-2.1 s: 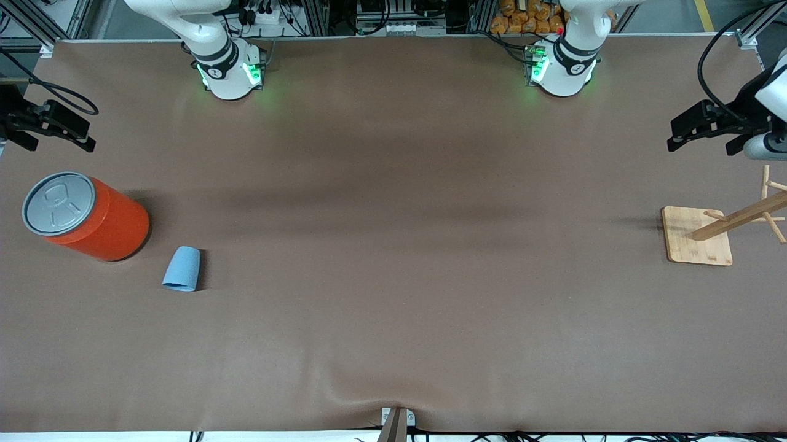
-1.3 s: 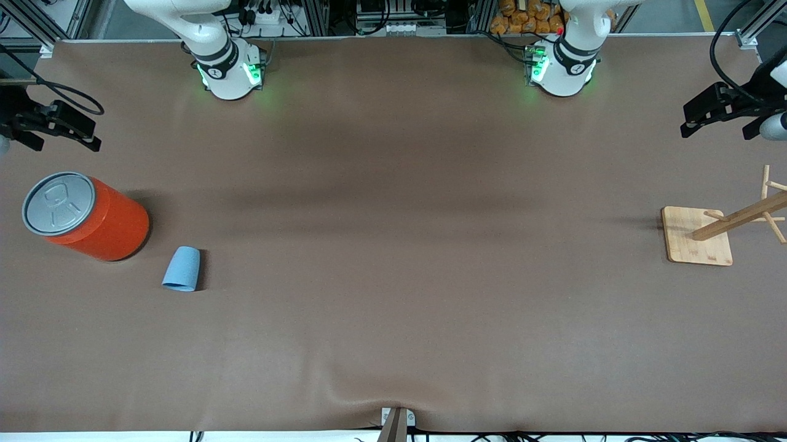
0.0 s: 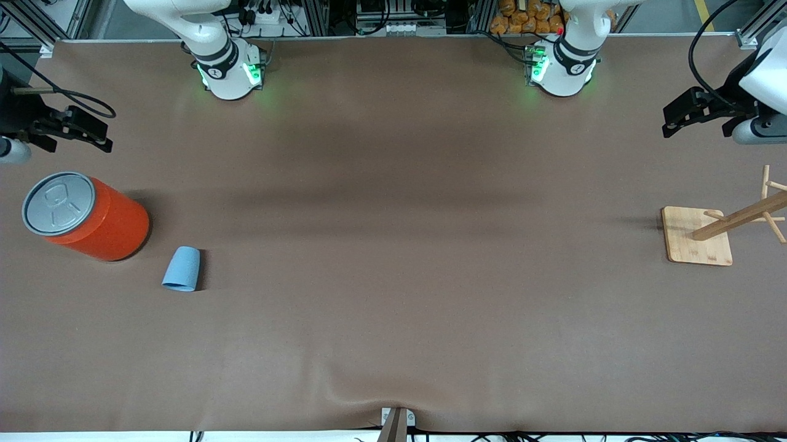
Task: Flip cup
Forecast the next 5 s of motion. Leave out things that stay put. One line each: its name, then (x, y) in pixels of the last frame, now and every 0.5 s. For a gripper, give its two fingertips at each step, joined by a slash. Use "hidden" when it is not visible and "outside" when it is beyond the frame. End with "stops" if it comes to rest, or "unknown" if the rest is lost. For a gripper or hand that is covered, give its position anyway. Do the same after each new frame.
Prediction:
light blue cup: (182, 269) (182, 269) (182, 269) (182, 269) (182, 269) (183, 269) (184, 270) (222, 267) (269, 263) (315, 260) (339, 254)
robot's left gripper: (666, 134)/(720, 133) (681, 140)/(736, 139) (681, 141)/(736, 140) (678, 142)/(733, 142) (666, 141)/(721, 143) (659, 140)/(714, 143) (651, 157)/(705, 160) (655, 161)/(708, 164) (669, 162)/(722, 163) (661, 162)/(715, 164) (585, 174)/(628, 183)
robot's right gripper: (58, 148)/(109, 148) (80, 171)/(128, 170) (128, 197)/(174, 193) (165, 238)/(203, 235) (157, 261)/(192, 260) (163, 274)/(196, 271) (173, 283)/(201, 277) (179, 293)/(205, 280) (231, 295)/(249, 272) (307, 277)/(319, 249) (350, 268)/(357, 239)

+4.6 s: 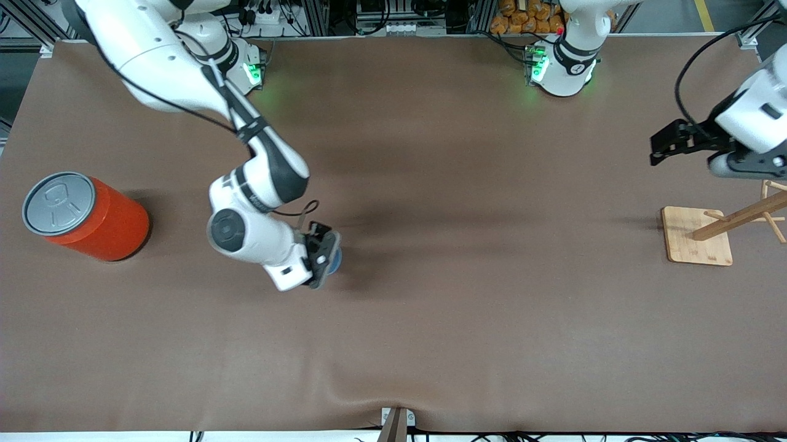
light blue cup: (325, 259) (343, 252) (362, 245) (374, 241) (378, 243) (382, 246) stops
robot's left gripper: (652, 162)/(704, 165) (563, 175)/(604, 185) (522, 190)/(553, 196) (498, 200)/(519, 201) (490, 196)/(508, 196) (484, 193)/(498, 193) (476, 193)/(487, 194) (440, 208)/(450, 208) (415, 230)/(426, 232) (391, 233)/(404, 237) (394, 236)/(406, 239)
robot's right gripper: (322, 272)/(332, 243) (359, 264)/(365, 236) (381, 251)/(382, 224) (385, 251)/(385, 224) (389, 252)/(389, 221) (386, 245)/(391, 215) (366, 251)/(379, 219) (329, 275)/(353, 245) (288, 282)/(316, 258) (266, 278)/(299, 262) (236, 283)/(267, 272)

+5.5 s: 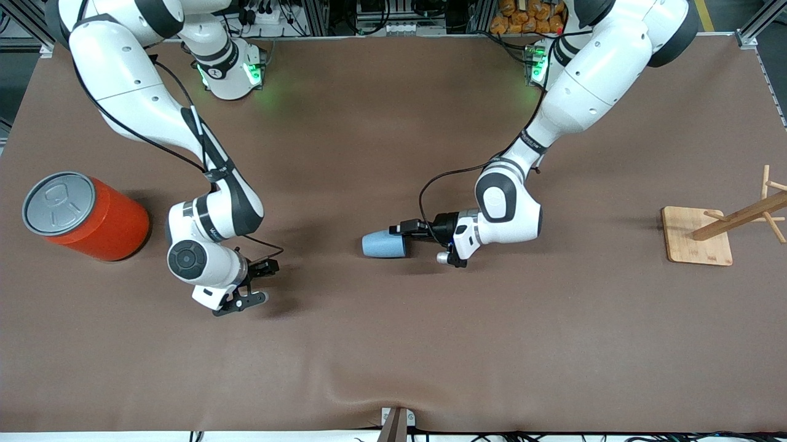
light blue cup: (385, 244) (388, 248) (399, 253) (442, 259) (528, 259) (584, 251) (613, 241) (618, 230) (613, 227) (609, 225) (596, 223)
robot's left gripper: (389, 231)/(397, 234) (388, 237)/(389, 238) (395, 249)/(396, 249) (435, 248)/(436, 248) (540, 253)/(541, 253) (598, 244)/(600, 244) (608, 229)/(610, 229) (607, 219)/(609, 219) (602, 218)/(604, 218) (599, 215)/(601, 215) (588, 210)/(590, 210)
robot's right gripper: (240, 281)/(271, 271) (238, 282)/(270, 272) (216, 270)/(251, 260) (188, 237)/(227, 227) (140, 200)/(185, 191) (74, 162)/(120, 157) (47, 137)/(97, 132) (44, 134)/(94, 130) (37, 134)/(87, 132) (33, 141)/(84, 140) (40, 135)/(89, 134)

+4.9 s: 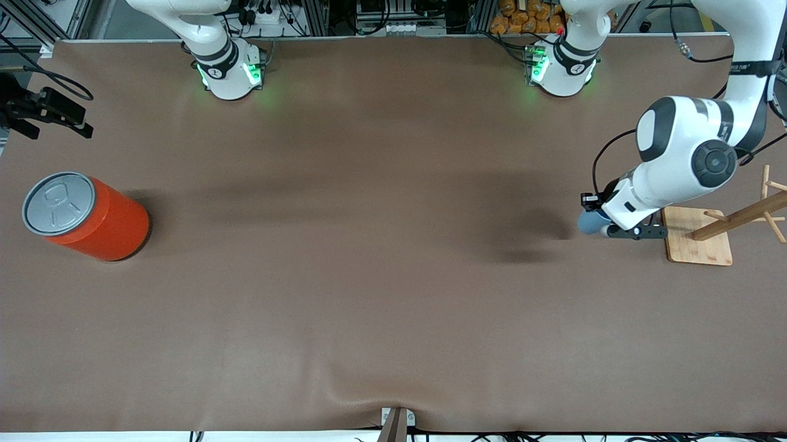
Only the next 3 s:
light blue cup: (598, 220) (590, 236) (579, 244) stops
robot's left gripper: (588, 209)/(590, 209) (582, 225)/(584, 225) (569, 236)/(577, 237) (591, 245)/(627, 247) (647, 203)/(701, 203) (655, 179)/(712, 179) (661, 159)/(718, 164)
robot's right gripper: (41, 135)/(90, 134) (26, 134)/(78, 133) (21, 132)/(73, 132) (33, 141)/(83, 140) (35, 146)/(85, 146) stops

